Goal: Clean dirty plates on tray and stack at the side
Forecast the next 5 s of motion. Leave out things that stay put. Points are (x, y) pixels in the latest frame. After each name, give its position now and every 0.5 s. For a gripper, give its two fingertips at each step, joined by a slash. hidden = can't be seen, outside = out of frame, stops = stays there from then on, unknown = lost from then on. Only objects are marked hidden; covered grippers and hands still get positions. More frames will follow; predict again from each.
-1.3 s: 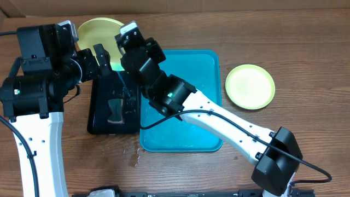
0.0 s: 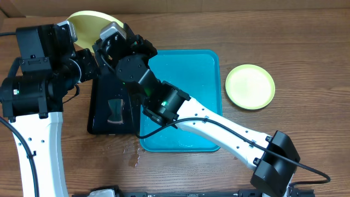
yellow-green plate: (96, 33) (129, 41) (162, 50) (200, 59) (248, 73) (251, 83) (250, 86) stops
robot's right gripper: (128, 28)/(128, 28) (140, 43)/(140, 43) (169, 66)/(169, 66) (235, 68)/(235, 68) (276, 85)/(276, 85) (273, 93)/(275, 94) (259, 91)/(281, 107) (243, 89)/(266, 102) (241, 83)/(263, 96) (240, 78)/(262, 91) (240, 78)/(262, 91)

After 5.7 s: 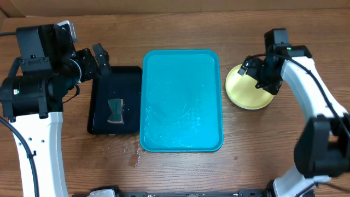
robot's right gripper: (241, 73)/(264, 86) (262, 49)/(288, 64) (302, 78)/(340, 80) (300, 128)/(339, 122) (305, 132)/(348, 116) (290, 127)/(334, 114) (259, 110)/(293, 100) (244, 117)/(273, 108) (255, 109)/(286, 106) (253, 112)/(284, 108) (252, 112)/(283, 108)

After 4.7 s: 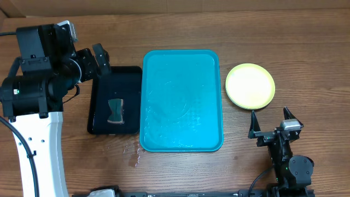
robot's left gripper: (77, 66)/(108, 55) (77, 66)/(108, 55) (77, 66)/(108, 55) (77, 66)/(108, 55) (77, 66)/(108, 55) (78, 66)/(108, 55) (88, 65)/(118, 56) (95, 92)/(126, 85) (75, 74)/(111, 69) (50, 95)/(94, 97) (43, 128)/(89, 134)

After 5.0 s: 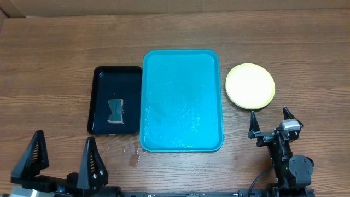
robot's left gripper: (43, 128)/(89, 134) (39, 132)/(88, 143) (56, 120)/(98, 131) (77, 109)/(111, 112) (95, 111)/(125, 110) (98, 116)/(128, 116) stops

